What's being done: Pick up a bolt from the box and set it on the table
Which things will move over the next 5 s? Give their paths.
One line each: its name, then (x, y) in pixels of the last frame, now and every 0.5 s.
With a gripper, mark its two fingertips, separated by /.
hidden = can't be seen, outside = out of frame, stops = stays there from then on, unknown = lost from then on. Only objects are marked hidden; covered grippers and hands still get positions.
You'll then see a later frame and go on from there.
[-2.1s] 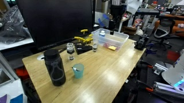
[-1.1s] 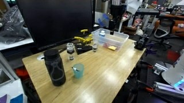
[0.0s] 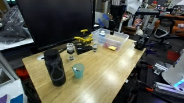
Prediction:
gripper: (117, 28)/(112, 34) (117, 28)/(112, 34) (117, 28)/(112, 34) (117, 28)/(112, 34) (117, 28)/(112, 34) (117, 28)/(112, 34) (117, 28)/(112, 34) (117, 28)/(112, 34) (117, 28)/(112, 34) (119, 25)/(111, 30) (121, 25)/(113, 29)

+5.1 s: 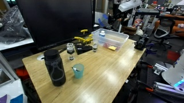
gripper: (121, 25)/(112, 29) (122, 28)/(113, 31) (122, 33)/(112, 34) (122, 33)/(112, 34) (123, 34)/(114, 34) (123, 36)/(115, 36) (120, 36)/(112, 35) (120, 36)/(112, 35) (120, 36)/(112, 35) stops

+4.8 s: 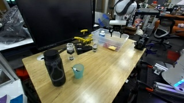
gripper: (120, 38)/(112, 37) (120, 38)/(112, 37) (120, 39)/(112, 38) (119, 43)/(111, 42) (120, 43)/(112, 42) (120, 44)/(112, 44) (120, 45)/(112, 44) (119, 45)/(112, 45) stops

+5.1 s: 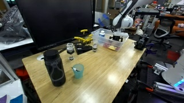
gripper: (118, 46)/(111, 45) (118, 46)/(111, 46) (118, 46)/(111, 46) (117, 47)/(111, 46) (118, 47)/(112, 47) (117, 46)/(111, 47) (117, 47)/(111, 47) (116, 47)/(111, 47) (115, 47)/(113, 47) stops

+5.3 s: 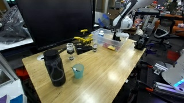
metal bolt: hidden (113, 46) (112, 44) (113, 42) (113, 39) (109, 36) (105, 33) (103, 28) (100, 29) (103, 41) (105, 50)
gripper: (114, 47)/(114, 47) (114, 45)/(114, 45) (114, 43)/(114, 43) (114, 40)/(114, 40) (114, 37)/(113, 37) (110, 34)/(110, 34) (106, 30)/(106, 30) (103, 26)/(103, 26) (100, 25)/(100, 25) (102, 36)/(102, 36) (104, 48)/(104, 48)

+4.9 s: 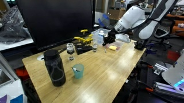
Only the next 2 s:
metal bolt: (105, 49) (106, 54) (107, 57) (107, 57) (106, 58)
gripper: (103, 45)/(103, 45) (105, 52)/(104, 52) (105, 54)/(105, 54) (106, 55)/(105, 55) (107, 56)/(103, 55)

